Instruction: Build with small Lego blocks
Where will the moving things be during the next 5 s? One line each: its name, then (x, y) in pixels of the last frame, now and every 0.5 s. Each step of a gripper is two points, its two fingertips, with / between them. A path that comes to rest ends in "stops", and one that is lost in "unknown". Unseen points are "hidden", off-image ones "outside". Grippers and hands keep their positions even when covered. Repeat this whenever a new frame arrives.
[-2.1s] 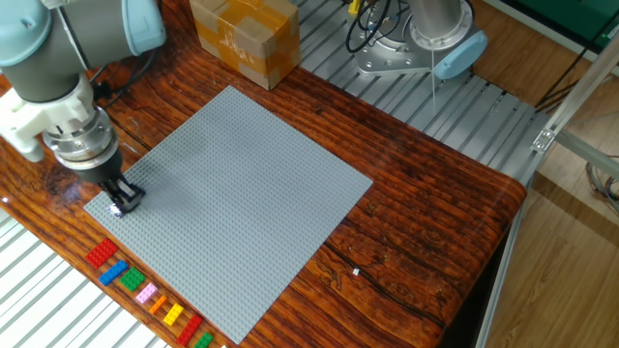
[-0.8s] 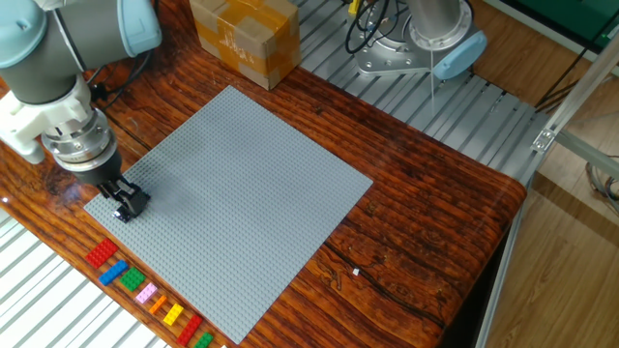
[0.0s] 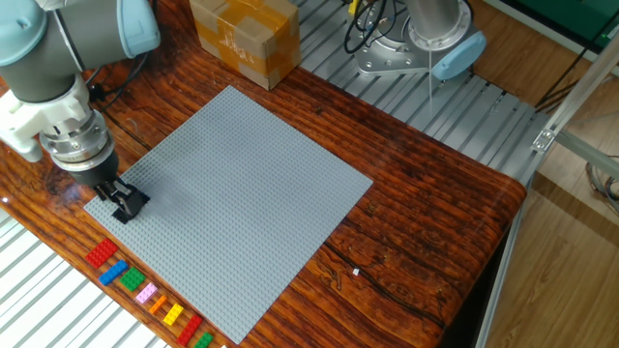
gripper: (132, 215)/(108, 198) (131, 214)/(107, 197) (131, 214)/(108, 196) (124, 212)/(108, 199) (117, 210)/(111, 203) (116, 204)/(115, 203) (112, 198)/(112, 197) (110, 199)/(110, 199) (113, 202)/(112, 202) (114, 203)/(114, 202) (113, 198)/(113, 197)

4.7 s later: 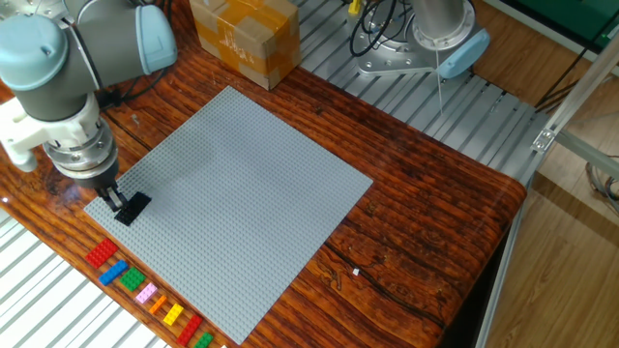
gripper: (114, 201)/(114, 200) (114, 194)/(114, 194) (120, 193)/(120, 193) (127, 205)/(126, 204) (132, 220)/(132, 220) (131, 227)/(131, 227) (132, 231)/(132, 230) (132, 230)/(132, 230) (132, 228)/(132, 228) stops

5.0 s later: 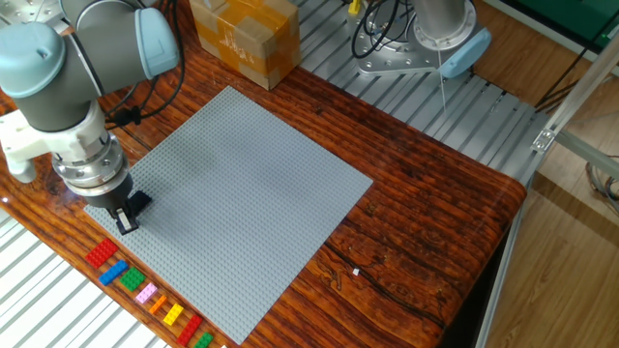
gripper: (132, 225)/(132, 224) (132, 224)/(131, 224) (131, 223)/(131, 223) (131, 224)/(130, 223) (130, 224)/(130, 224) (132, 219)/(132, 219) (134, 207)/(134, 207) (134, 199)/(134, 198) (133, 197)/(133, 196) (133, 198)/(133, 198) (130, 205)/(130, 205)

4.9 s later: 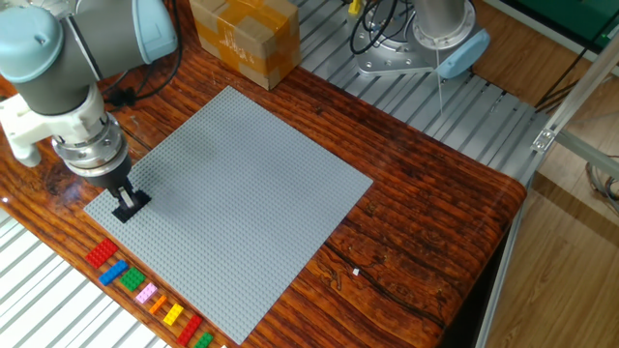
gripper: (132, 202)/(131, 202) (128, 207)/(128, 206) (127, 206)/(127, 206) (127, 205)/(127, 204) (122, 205)/(122, 205) (119, 206)/(119, 206) (122, 208)/(122, 207) (120, 207)/(120, 207) (115, 210)/(115, 210) (115, 212)/(115, 211) (117, 204)/(117, 204)

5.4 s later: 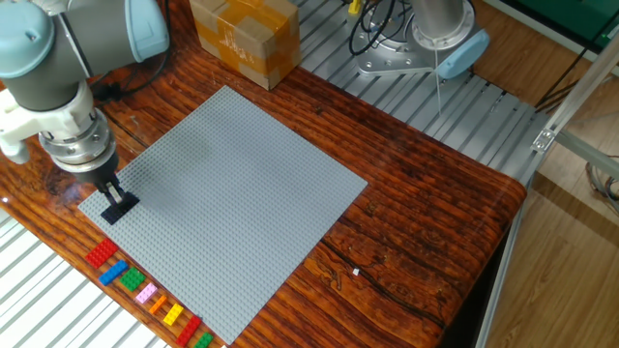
gripper: (118, 198)/(117, 198) (115, 196)/(114, 195) (107, 206)/(101, 197) (103, 223)/(92, 208) (103, 241)/(85, 220) (106, 249)/(82, 226) (109, 252)/(80, 226) (111, 251)/(81, 226) (106, 257)/(78, 233) (105, 260)/(79, 237) (106, 260)/(82, 238)

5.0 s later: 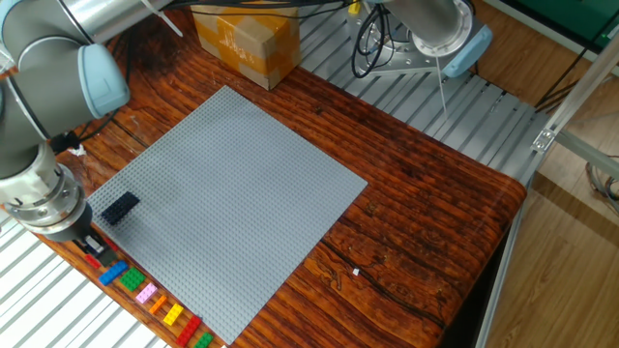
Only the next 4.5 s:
wide red Lego brick: (102, 253) (102, 253) (101, 253) (99, 252) (96, 250) (93, 248) (90, 247) (87, 246) (93, 243) (107, 235)
gripper: (106, 260)/(82, 238) (108, 259)/(86, 238) (109, 257)/(89, 238) (108, 258)/(90, 241) (103, 255)/(88, 240) (97, 258)/(83, 245) (88, 249)/(88, 248) (85, 247)/(85, 247) (89, 244)/(89, 244) (108, 233)/(108, 233)

